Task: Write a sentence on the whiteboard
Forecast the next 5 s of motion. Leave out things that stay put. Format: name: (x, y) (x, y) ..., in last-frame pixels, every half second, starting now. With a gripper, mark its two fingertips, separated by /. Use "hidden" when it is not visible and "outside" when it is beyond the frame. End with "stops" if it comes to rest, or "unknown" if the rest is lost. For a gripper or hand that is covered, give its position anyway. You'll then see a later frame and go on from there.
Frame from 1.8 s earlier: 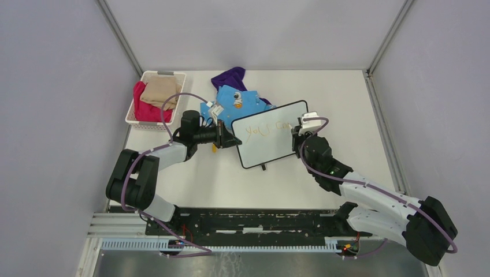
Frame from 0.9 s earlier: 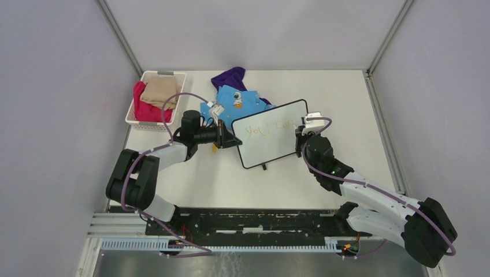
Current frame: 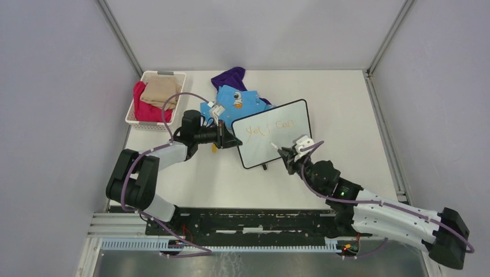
white marker pen: (279, 150) (271, 161) (266, 158) (264, 156) (264, 157) (266, 159) (268, 161) (266, 159) (265, 160) (265, 162) (270, 158)
robot's right gripper: (279, 149)/(281, 148) (270, 161)/(271, 160) (266, 156)/(267, 155) (263, 153)/(264, 152) (263, 153)/(264, 152) (264, 153)/(265, 152) (269, 159)/(270, 158) (266, 158)/(268, 157) (263, 160)/(264, 159) (266, 162)/(267, 161) (270, 156)/(271, 155)

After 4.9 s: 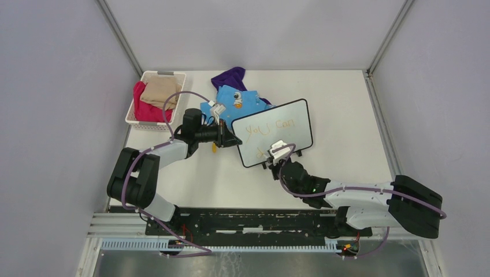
white marker pen: (269, 158) (273, 156) (271, 157) (274, 159) (273, 156) (272, 155) (275, 154) (280, 150) (283, 147) (283, 149) (285, 153)
robot's right gripper: (269, 157)/(270, 156) (272, 154)/(273, 153) (271, 156)/(272, 155) (274, 156)/(275, 156) (273, 151)/(274, 150) (271, 153)/(272, 152) (274, 157)/(275, 156) (285, 145)/(287, 145) (281, 145)/(283, 144) (281, 145)/(283, 145) (284, 151)/(286, 151)

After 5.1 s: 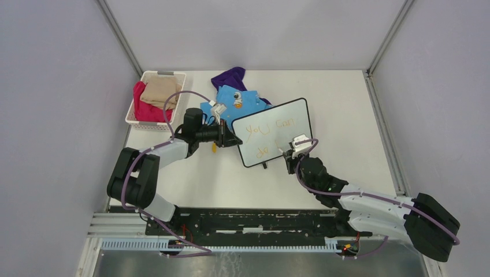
white marker pen: (286, 154) (289, 153) (286, 144) (288, 147) (290, 148) (290, 147) (291, 146) (293, 147) stops
robot's right gripper: (285, 152)/(286, 151) (288, 151)/(289, 150) (286, 141)/(287, 140) (287, 142)/(288, 141) (291, 150)/(292, 150) (290, 150)/(292, 149) (290, 144)/(292, 144) (292, 143)/(294, 142) (296, 150)/(297, 149) (296, 146)/(297, 145) (296, 143)/(298, 143)

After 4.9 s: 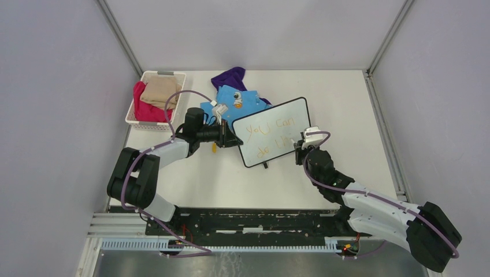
robot's right gripper: (296, 143)/(298, 143) (297, 144)/(298, 144) (299, 145)/(301, 145) (306, 139)/(307, 139) (303, 138)/(305, 138) (301, 138)/(302, 137) (299, 140)/(301, 140) (304, 142)/(305, 142) (304, 143)/(305, 143) (299, 145)/(300, 145) (301, 138)/(303, 138)

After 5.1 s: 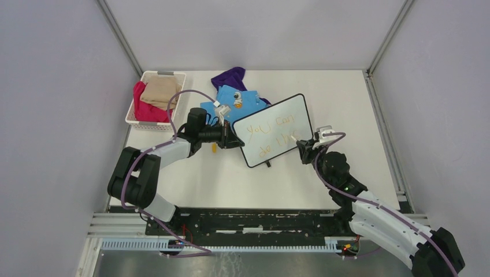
white marker pen: (299, 142) (285, 151) (286, 149) (286, 148) (287, 148) (293, 143) (300, 137) stops
robot's right gripper: (298, 141)/(299, 141) (284, 149)/(285, 148) (285, 148)/(286, 147) (285, 147)/(286, 147) (287, 146)/(288, 145) (292, 140)/(294, 140) (301, 134)/(303, 134) (298, 137)/(299, 137) stops

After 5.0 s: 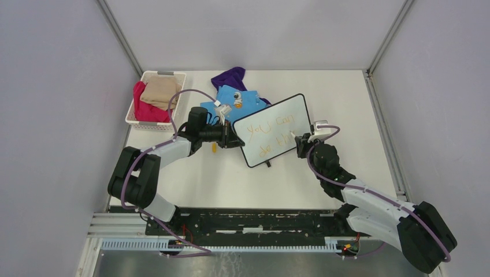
white marker pen: (297, 138) (300, 137) (311, 145) stops
robot's right gripper: (297, 137)/(299, 136) (300, 135)/(302, 135) (311, 143)/(313, 143) (314, 145)/(315, 145) (310, 144)/(312, 145) (312, 144)/(313, 145) stops

